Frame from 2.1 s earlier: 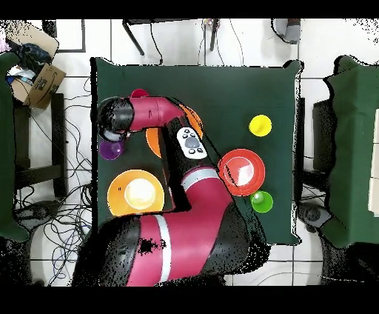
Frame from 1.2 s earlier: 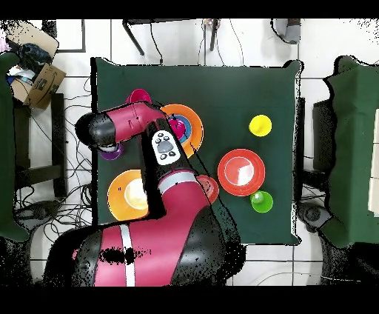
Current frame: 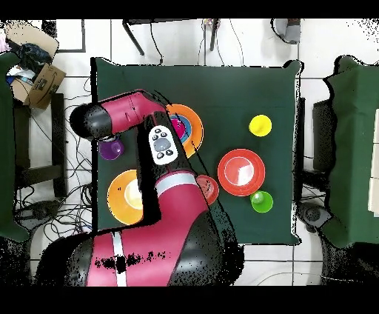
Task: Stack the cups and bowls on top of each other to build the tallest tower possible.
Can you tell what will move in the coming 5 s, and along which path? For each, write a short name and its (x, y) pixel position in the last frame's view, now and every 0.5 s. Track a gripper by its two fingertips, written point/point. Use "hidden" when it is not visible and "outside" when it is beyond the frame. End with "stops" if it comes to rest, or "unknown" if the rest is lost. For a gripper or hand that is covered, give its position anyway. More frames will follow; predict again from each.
magenta cup: hidden hidden hidden (133, 102) (140, 102) (141, 102) (138, 102) (136, 103) (136, 103) (143, 104) hidden
gripper: (113, 117)/(124, 119) (114, 99)/(126, 101) (114, 85)/(125, 88) (116, 84)/(128, 86) (118, 79)/(129, 82) (118, 72)/(129, 76) (116, 73)/(128, 77) (113, 80)/(125, 84) (119, 92)/(131, 96) (127, 100)/(139, 104) (128, 105)/(139, 109)

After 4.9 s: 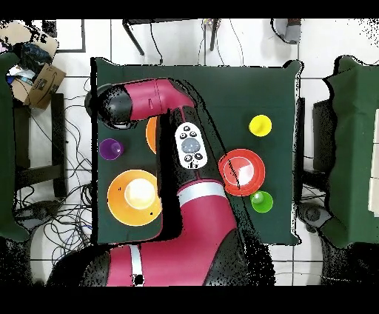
gripper: (127, 104)/(139, 108) (129, 106)/(141, 109) (130, 96)/(142, 100) (128, 95)/(140, 98) (125, 102)/(136, 105) (121, 107)/(132, 110) (122, 108)/(133, 111) (120, 99)/(131, 102) (117, 89)/(128, 92) (124, 89)/(124, 89) (126, 90)/(126, 90)

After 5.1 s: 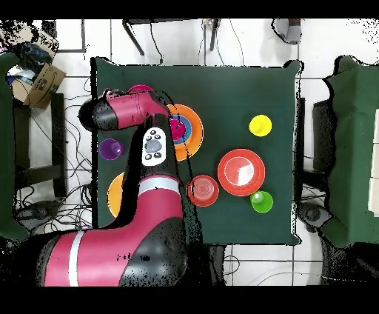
magenta cup: (141, 98) (138, 114) (131, 117) (130, 116) (134, 115) (152, 103) (170, 88) (176, 94) (178, 103) stops
gripper: (127, 91)/(127, 91) (129, 110)/(129, 110) (121, 104)/(121, 104) (120, 102)/(120, 102) (125, 103)/(125, 103) (148, 98)/(148, 98) (165, 77)/(165, 77) (170, 81)/(170, 81) (171, 95)/(171, 95) stops

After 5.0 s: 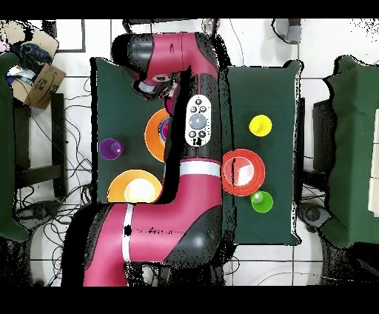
magenta cup: (178, 103) (176, 99) (175, 102) (174, 111) (174, 119) (173, 121) stops
gripper: (171, 97)/(171, 97) (170, 91)/(170, 91) (169, 94)/(169, 94) (169, 105)/(169, 105) (169, 113)/(169, 113) stops

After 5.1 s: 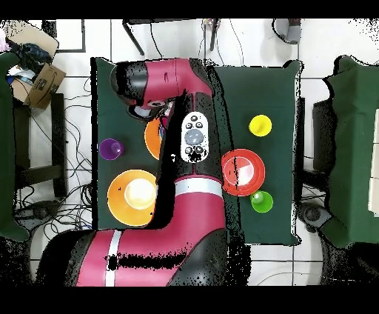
gripper: (166, 113)/(166, 113) (166, 112)/(166, 112) (166, 112)/(166, 112) (166, 112)/(166, 112) (165, 112)/(165, 112) (161, 113)/(161, 113) (161, 114)/(161, 114) (161, 113)/(161, 113) (161, 117)/(161, 117) stops

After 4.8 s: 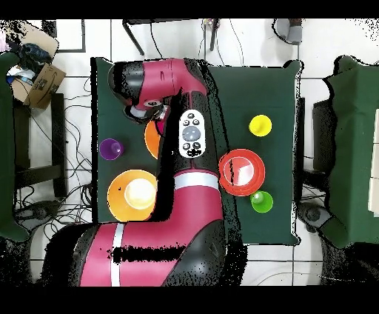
magenta cup: (168, 125) (169, 125) (171, 126) (172, 126) (175, 127) (176, 127) (176, 127) (176, 127) (174, 127) hidden hidden
gripper: (161, 119)/(161, 119) (163, 118)/(163, 118) (164, 119)/(164, 119) (166, 121)/(166, 121) (169, 119)/(169, 119) (170, 115)/(170, 115) (170, 116)/(170, 116) (170, 116)/(170, 116) (167, 119)/(167, 119) (163, 127)/(163, 127) (161, 134)/(161, 134)

